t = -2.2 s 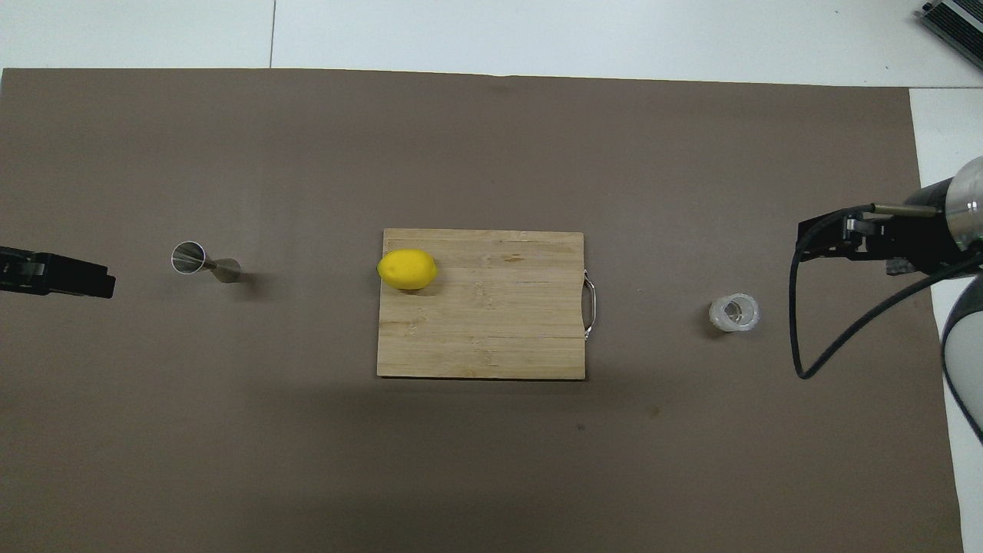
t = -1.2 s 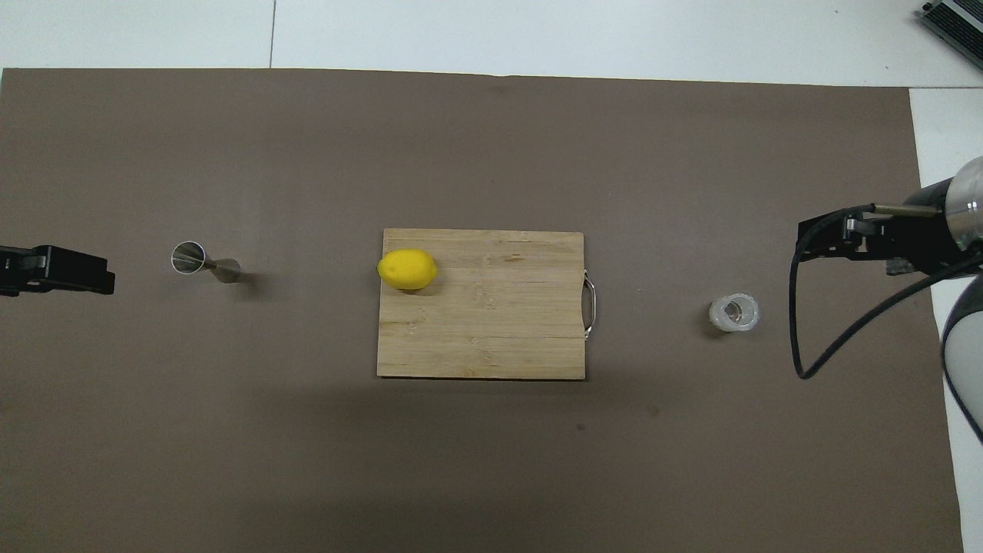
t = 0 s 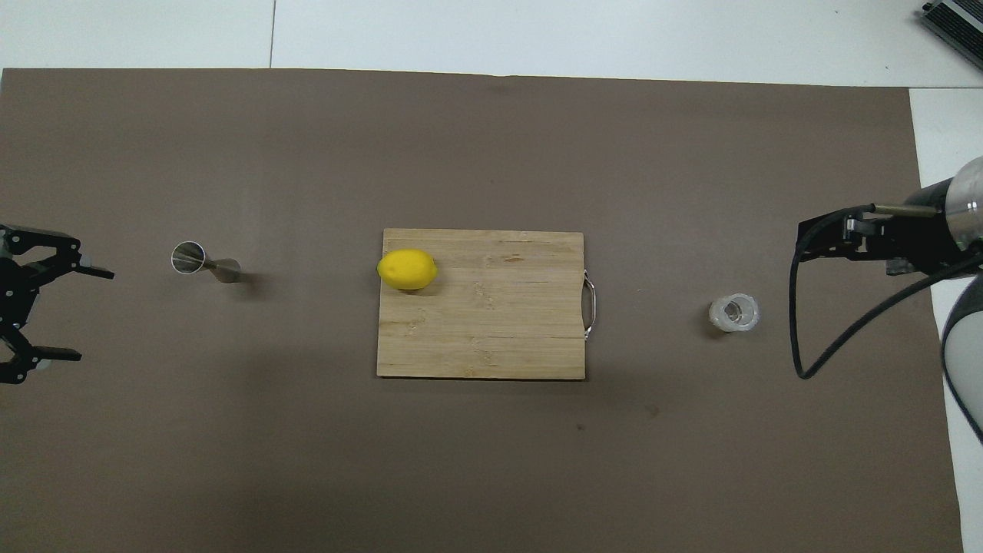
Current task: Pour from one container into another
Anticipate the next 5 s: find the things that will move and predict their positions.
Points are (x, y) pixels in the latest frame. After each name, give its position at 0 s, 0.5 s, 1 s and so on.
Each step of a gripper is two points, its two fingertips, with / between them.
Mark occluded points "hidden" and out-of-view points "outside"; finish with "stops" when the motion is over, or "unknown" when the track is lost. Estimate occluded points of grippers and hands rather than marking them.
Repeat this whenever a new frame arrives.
robot's left gripper: (107, 275)/(78, 349) (122, 268)/(106, 337) (103, 261)/(108, 325) (114, 252)/(134, 302) (160, 252)/(177, 305) (188, 248)/(207, 299) (193, 235)/(215, 285) (198, 231)/(222, 280) (204, 237)/(226, 282) (213, 243)/(230, 276) (220, 252)/(226, 264)

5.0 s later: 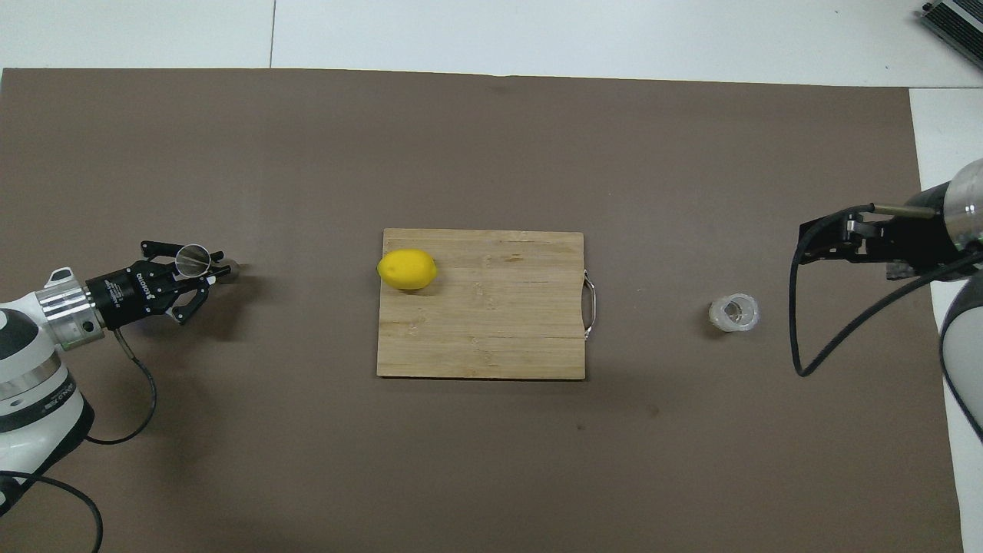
steel jigger: (207, 264) (209, 260) (221, 229) (285, 220) (363, 219) (437, 251) (460, 265) (479, 277) (495, 287) stops
robot's left gripper: (220, 252)/(226, 264) (223, 249)/(228, 260) (237, 220)/(243, 232) (300, 208)/(306, 221) (377, 207)/(385, 219) (443, 239)/(451, 251) (463, 254)/(469, 266) (487, 268)/(493, 280) (497, 277)/(503, 289) stops

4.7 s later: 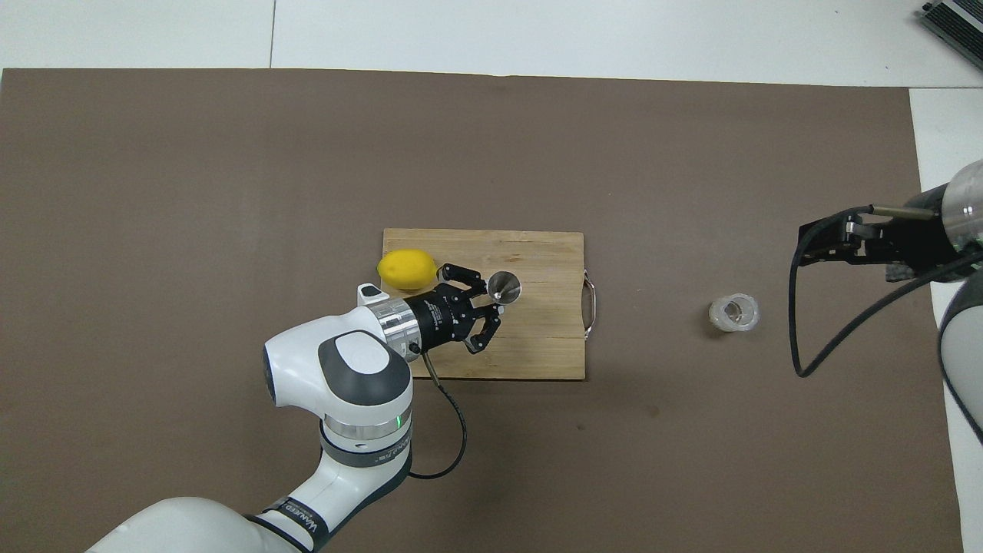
robot's left gripper: (503, 280)/(508, 292) (500, 281)/(506, 293) (498, 280)/(503, 292) (493, 273)/(507, 306) (482, 261)/(504, 312) (470, 252)/(493, 303) (449, 249)/(472, 301) (416, 235)/(437, 289) (394, 230)/(407, 286) (352, 240)/(349, 297) (305, 274)/(276, 323)
robot's right gripper: (888, 271)/(803, 256) (888, 271)/(803, 257) (887, 271)/(803, 257) (887, 271)/(803, 257) (888, 271)/(803, 256) (881, 287)/(802, 257) (871, 308)/(807, 256) (860, 317)/(821, 251) (848, 314)/(828, 246) (828, 313)/(817, 248) (802, 316)/(795, 255)

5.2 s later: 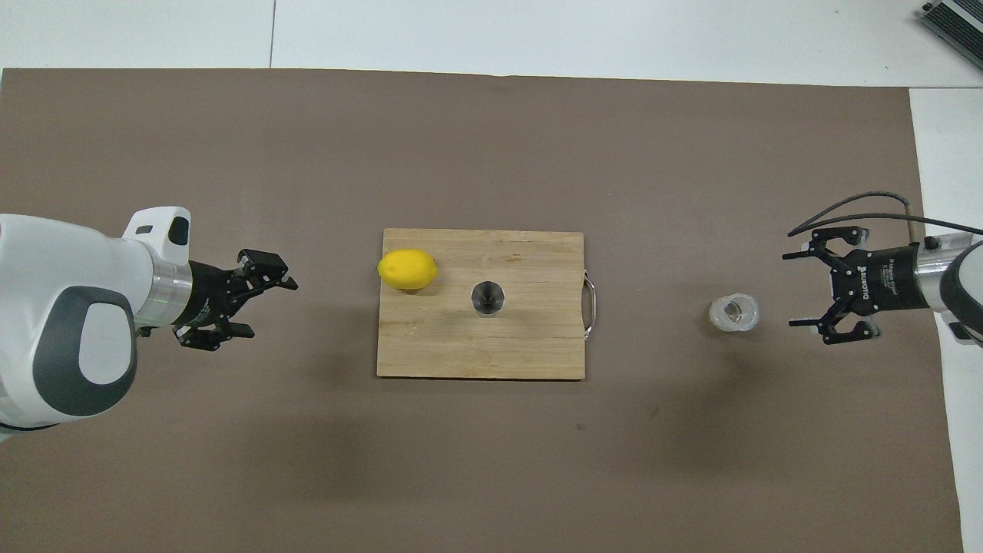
robot's left gripper: (293, 281)/(256, 325) (241, 289)/(185, 316) (155, 266)/(88, 284) (96, 255)/(17, 266) (96, 247)/(11, 252) (97, 265)/(12, 263) (126, 272)/(41, 268) stops
robot's right gripper: (793, 319)/(786, 259) (773, 326)/(770, 268) (754, 338)/(754, 283) (746, 339)/(748, 285) (738, 336)/(743, 282) (730, 339)/(735, 286) (726, 339)/(732, 286) (723, 340)/(729, 287) (722, 339)/(728, 288) (718, 329)/(722, 297) (719, 327)/(723, 296)

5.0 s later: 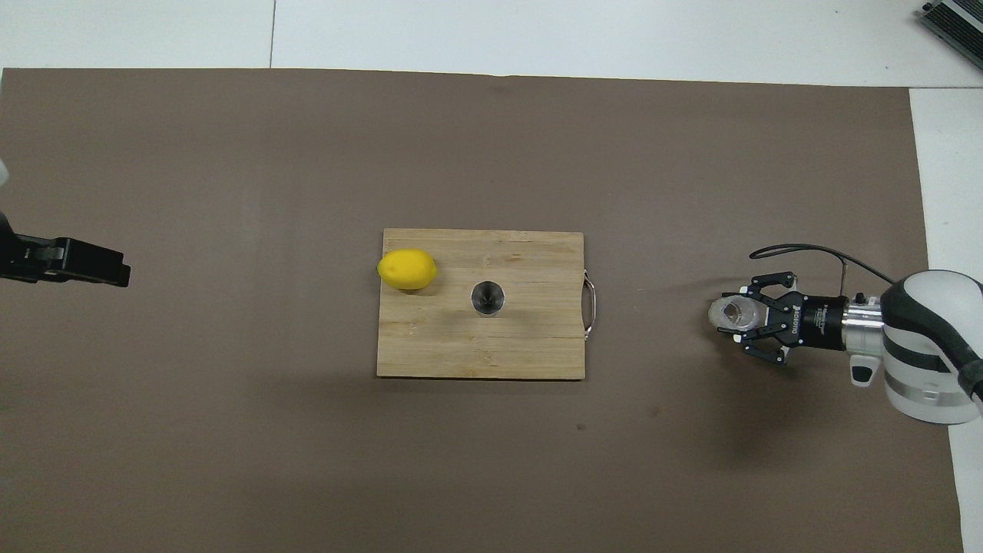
small clear glass: (733, 313) (739, 304) (736, 287) (719, 270) (693, 259) (655, 252) (613, 250) (558, 262) (539, 276) (531, 283) (526, 277)
robot's right gripper: (719, 327)/(722, 296) (723, 318)/(727, 286) (718, 303)/(723, 269) (703, 290)/(705, 255) (681, 276)/(681, 239) (641, 272)/(642, 234) (594, 271)/(597, 232) (544, 282)/(546, 243) (528, 299)/(527, 262) (529, 299)/(525, 263) (526, 296)/(519, 260)

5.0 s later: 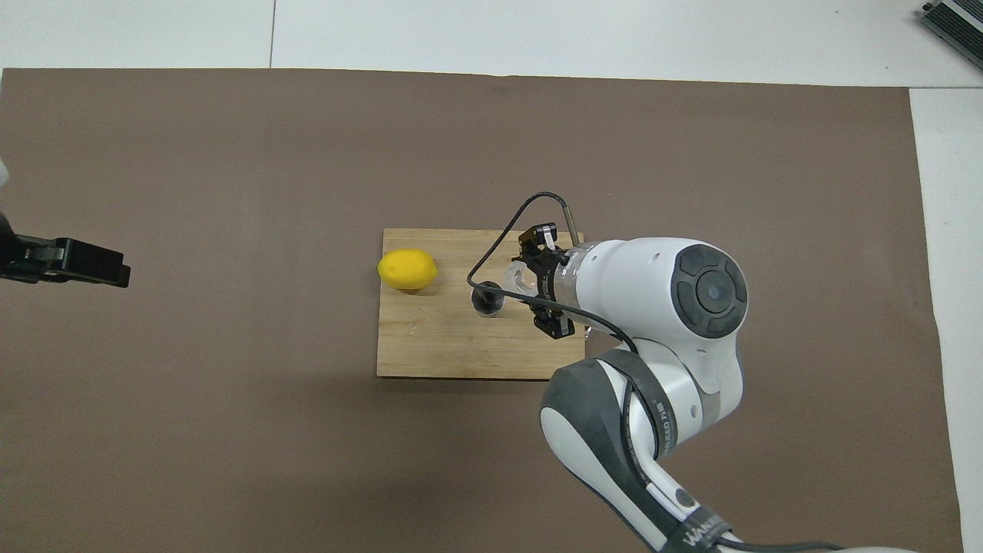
robot's right gripper: (526, 295)/(519, 260) (526, 294)/(515, 260) (521, 291)/(508, 258) (523, 285)/(509, 253) (515, 287)/(506, 253) (516, 287)/(507, 253) (517, 278)/(507, 244) (516, 280)/(504, 247) stops

